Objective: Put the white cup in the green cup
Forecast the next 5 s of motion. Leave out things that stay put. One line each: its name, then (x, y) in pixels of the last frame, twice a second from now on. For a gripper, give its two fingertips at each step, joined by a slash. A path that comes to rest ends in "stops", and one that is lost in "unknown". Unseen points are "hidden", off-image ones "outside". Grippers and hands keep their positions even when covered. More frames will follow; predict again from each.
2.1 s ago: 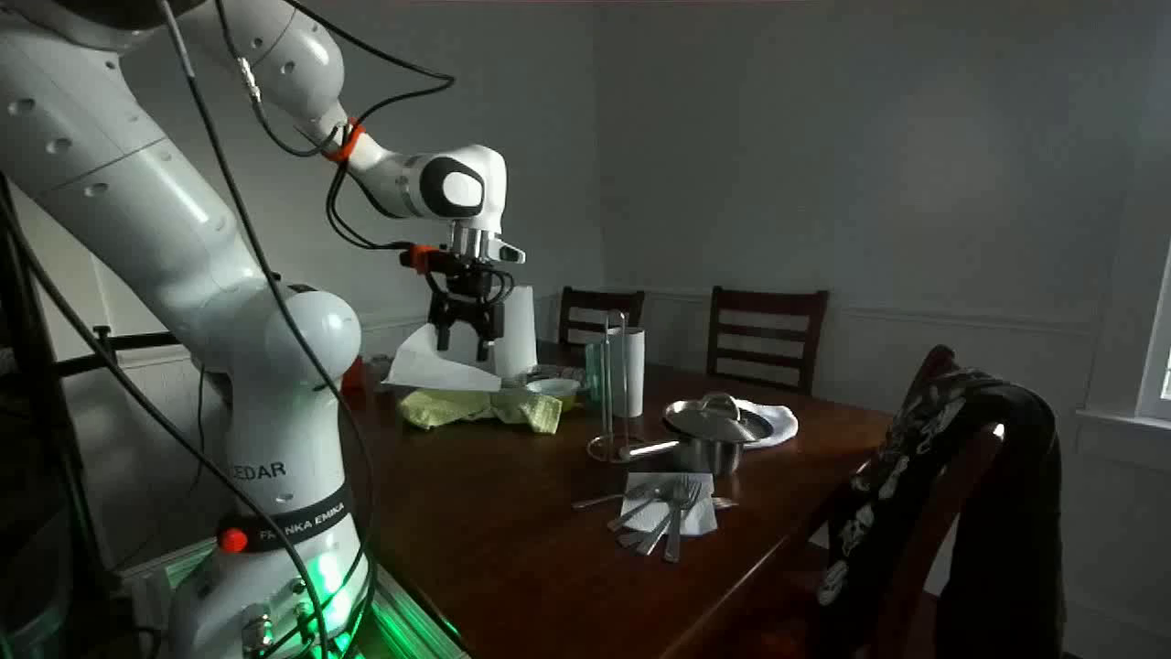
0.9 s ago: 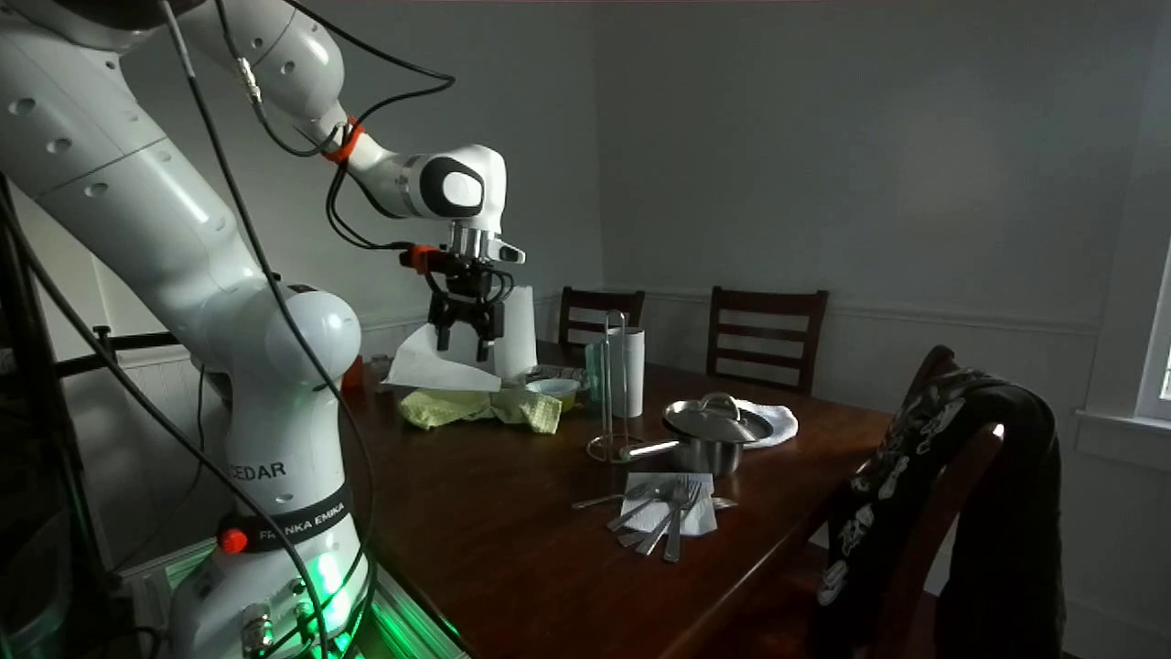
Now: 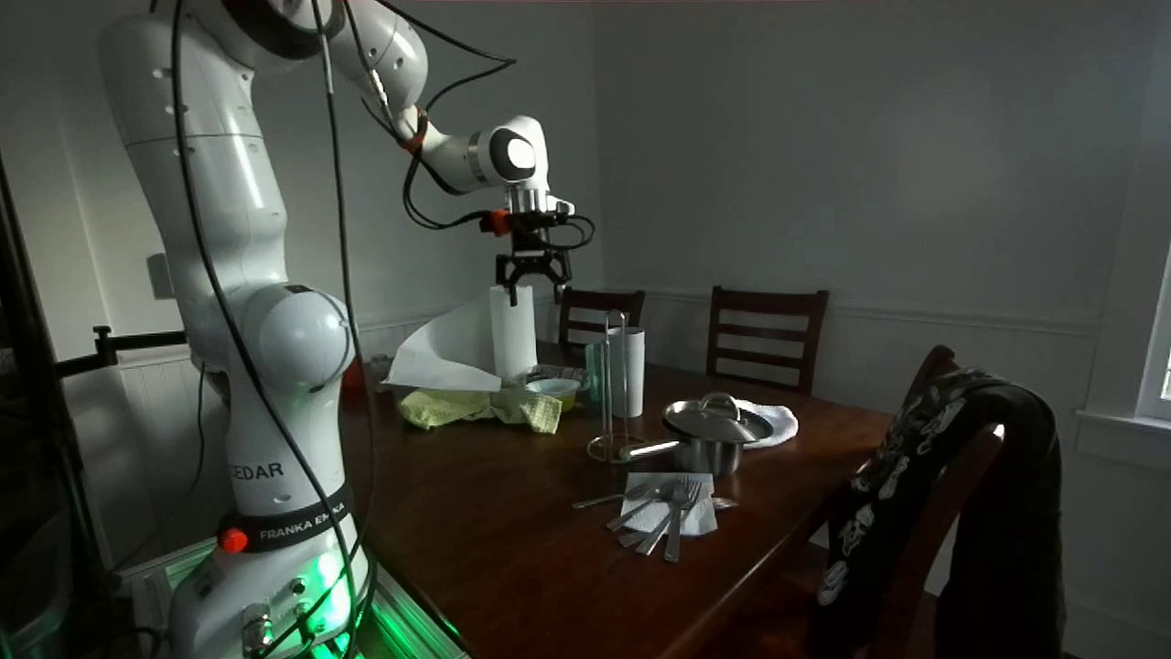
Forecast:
tall white cup: (626, 373) (626, 373) (626, 373) (626, 373) (626, 373) (626, 373) (626, 373) (626, 373) (627, 372) (625, 341) (622, 312)
gripper: (557, 304)/(517, 306) (598, 313)/(558, 315) (599, 313)/(559, 315) (600, 320)/(561, 322) (613, 320)/(575, 325) (621, 325)/(584, 330) (628, 336)/(592, 341) (626, 351)/(600, 355) (616, 355)/(610, 356) (607, 328)/(605, 329) (606, 296)/(604, 297)

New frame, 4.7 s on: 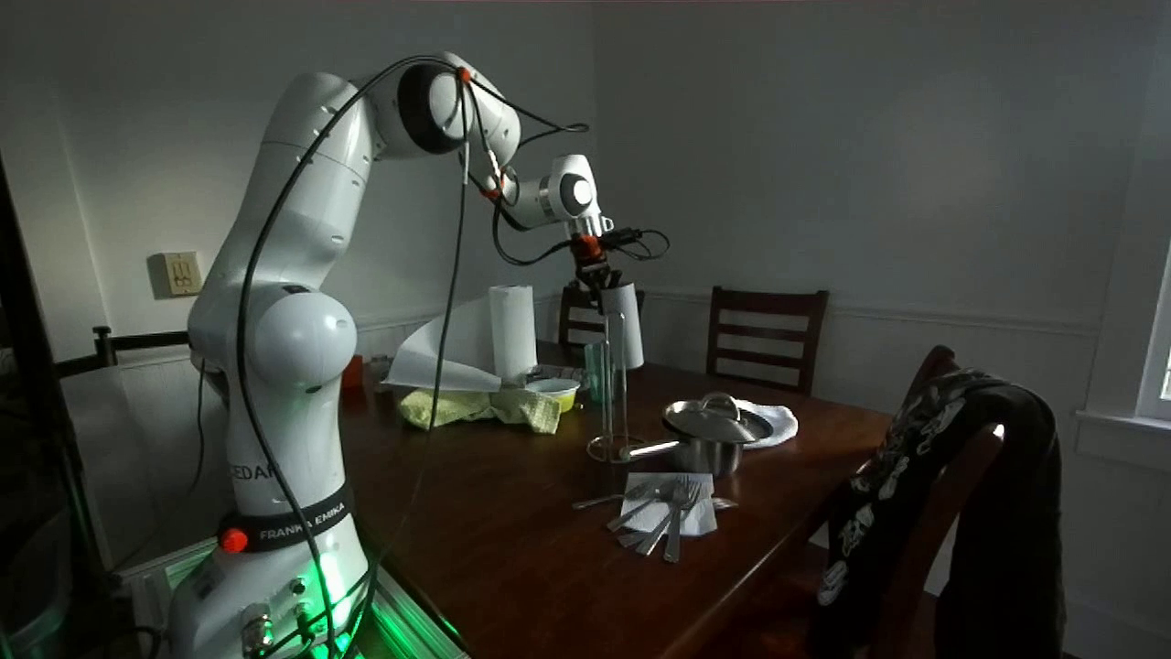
tall white cup: (624, 328) (621, 305) (612, 299) (602, 300) (595, 303) (598, 308) (602, 316) (604, 329) stops
gripper: (606, 314)/(604, 314) (605, 291)/(603, 292) (595, 285)/(593, 286) (583, 286)/(581, 287) (580, 289)/(578, 290) (583, 293)/(581, 293) (587, 299)/(585, 299) (588, 311)/(586, 311) (589, 318)/(587, 318) (593, 318)/(583, 319) (601, 311)/(572, 314)

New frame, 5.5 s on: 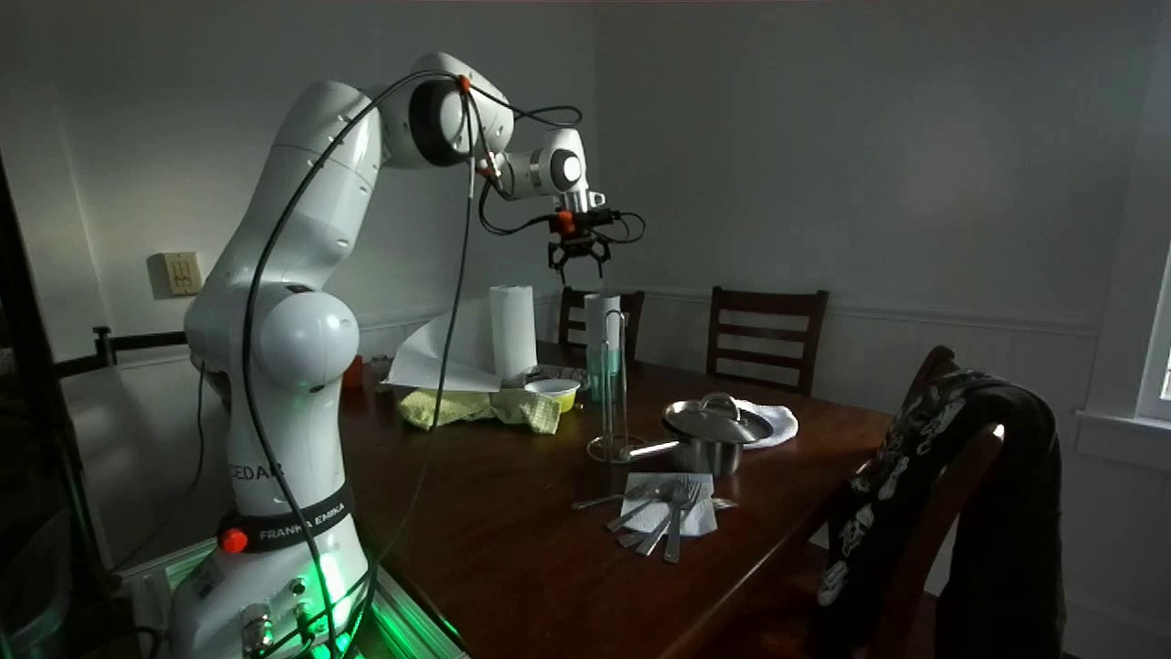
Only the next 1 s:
gripper: (601, 277)/(568, 283) (612, 244)/(577, 251) (621, 237)/(582, 246)

